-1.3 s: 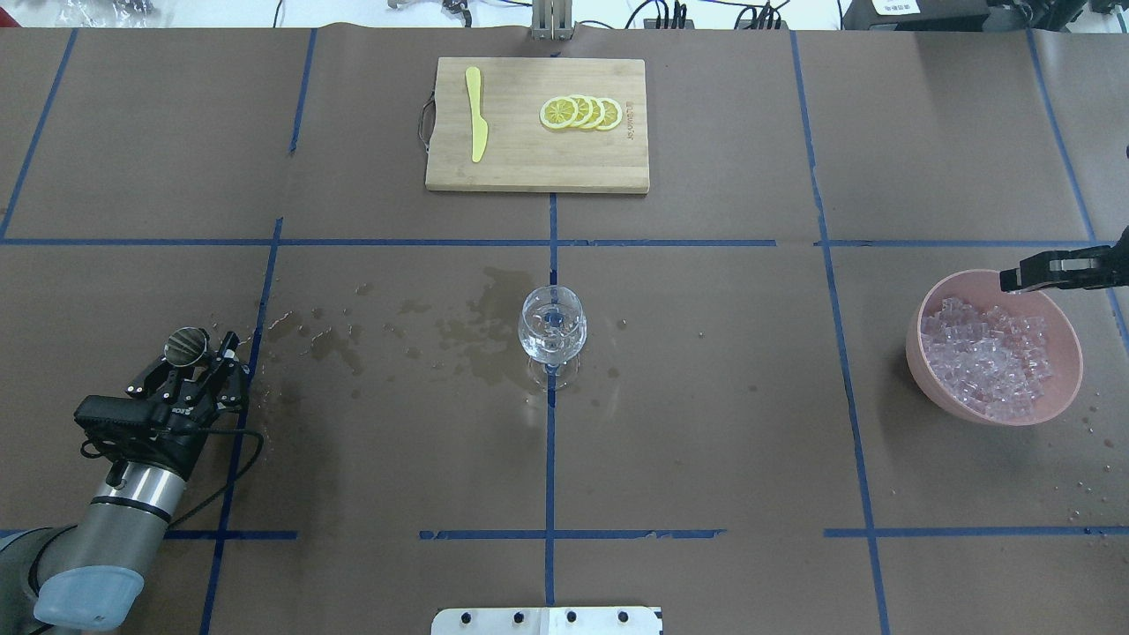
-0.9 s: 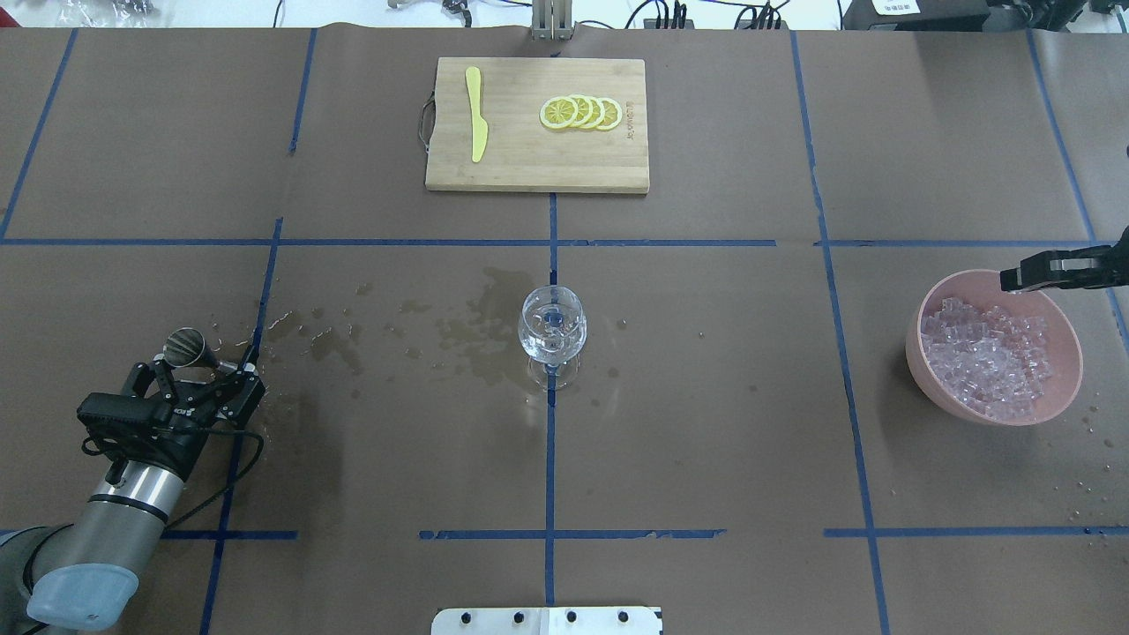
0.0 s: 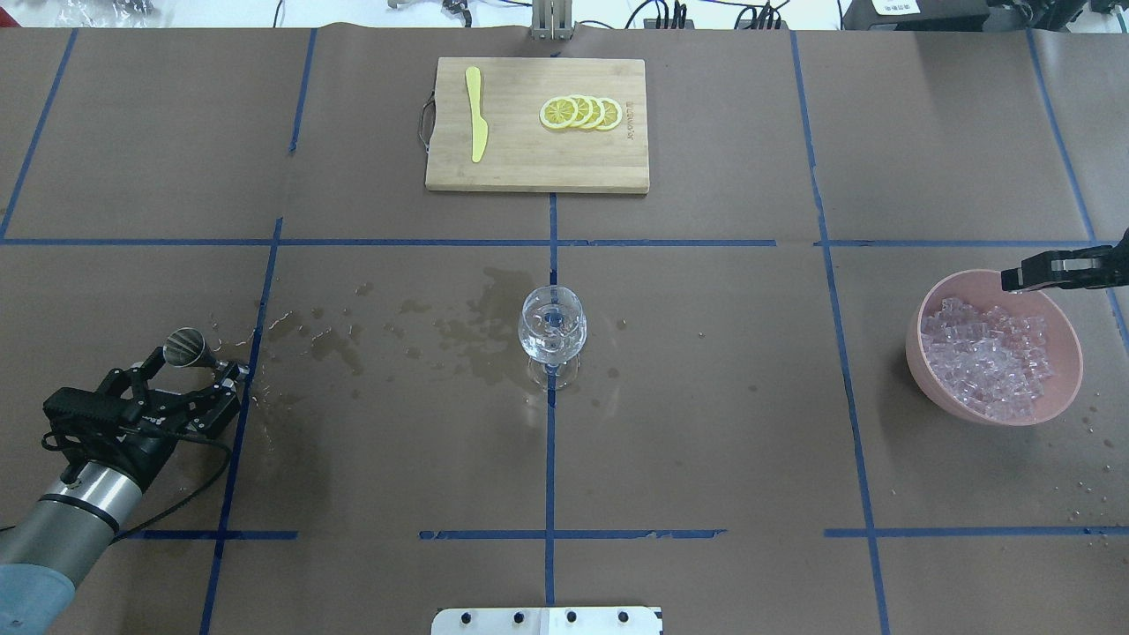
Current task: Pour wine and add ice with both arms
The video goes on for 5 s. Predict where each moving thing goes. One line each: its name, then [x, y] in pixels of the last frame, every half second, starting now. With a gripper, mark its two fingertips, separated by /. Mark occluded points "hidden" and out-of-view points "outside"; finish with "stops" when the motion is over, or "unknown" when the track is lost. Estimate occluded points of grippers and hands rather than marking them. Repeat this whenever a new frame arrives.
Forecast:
clear ice cube: [1011, 288] [994, 286] [978, 285] [959, 282] [918, 268] [877, 253] [842, 244] [824, 254] [786, 262] [699, 268] [622, 273]
robot's left gripper: [170, 352]/[237, 366] [179, 366]/[243, 382] [166, 376]/[229, 394] [148, 389]/[211, 409] [136, 423]/[195, 444] [132, 461]/[187, 483] [123, 491]/[177, 510] [89, 524]/[144, 544] [88, 551]/[150, 567] [82, 554]/[152, 569] [59, 520]/[129, 537]
robot's right gripper: [1005, 280]/[1020, 280] [1004, 280]/[1020, 280] [981, 282]/[995, 282] [953, 273]/[967, 275] [928, 261]/[942, 263] [871, 238]/[885, 241] [831, 232]/[846, 236] [810, 242]/[825, 245] [774, 250]/[790, 254] [688, 257]/[705, 260] [586, 266]/[605, 270]

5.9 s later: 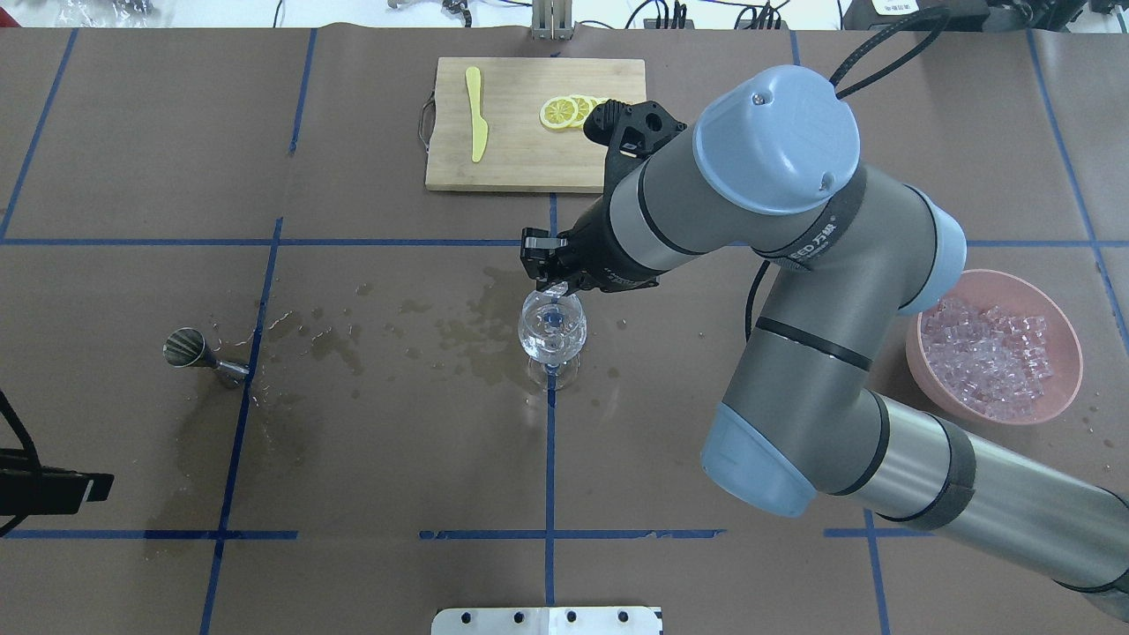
clear ice cube: [554, 289] [551, 304] [550, 307] [551, 318] stops
robot's left gripper: [26, 460]/[105, 485] outside/[66, 439] outside/[8, 363] outside outside outside outside outside outside/[20, 313] outside outside/[4, 284]
robot's right gripper: [543, 282]/[562, 286] [541, 295]/[559, 298] [540, 299]/[559, 302] [516, 291]/[587, 303] [527, 287]/[608, 301] [605, 244]/[686, 265] [666, 234]/[745, 250] [689, 227]/[767, 241] [688, 229]/[766, 242] [686, 231]/[765, 243] [699, 223]/[777, 237]

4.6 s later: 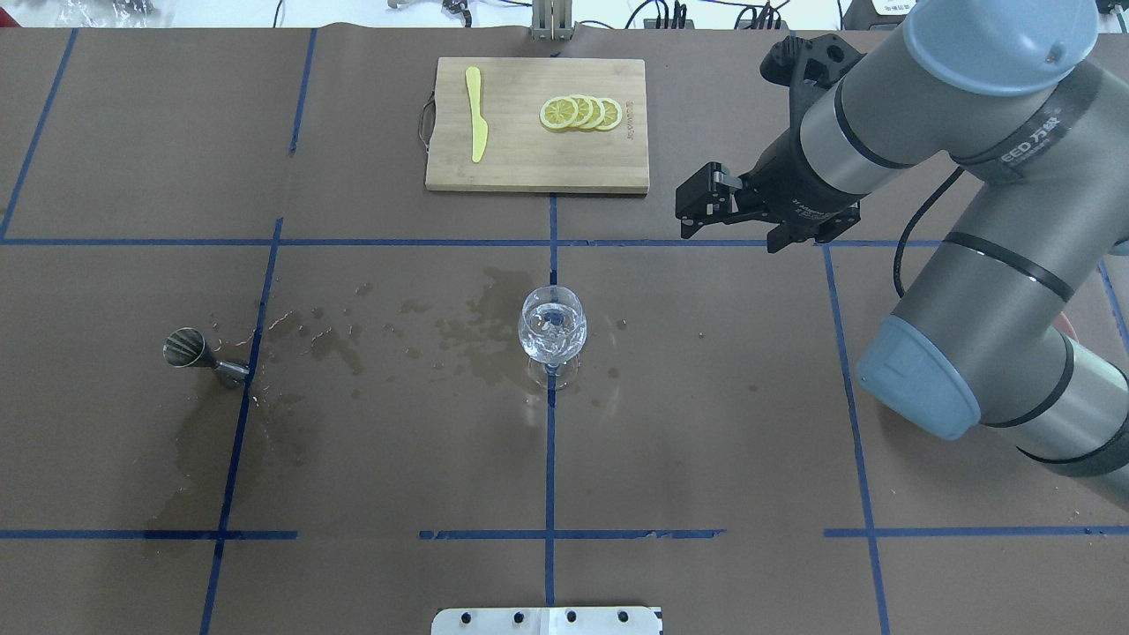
robot's left gripper: outside outside/[10, 288] outside/[14, 297] outside/[11, 284] outside outside outside outside outside outside outside
robot's right gripper: [687, 230]/[766, 243] [707, 222]/[785, 235] [772, 203]/[850, 209] [793, 188]/[871, 195] [794, 183]/[873, 191] [790, 180]/[870, 188] [797, 175]/[877, 183] [893, 163]/[975, 160] [1067, 168]/outside outside outside

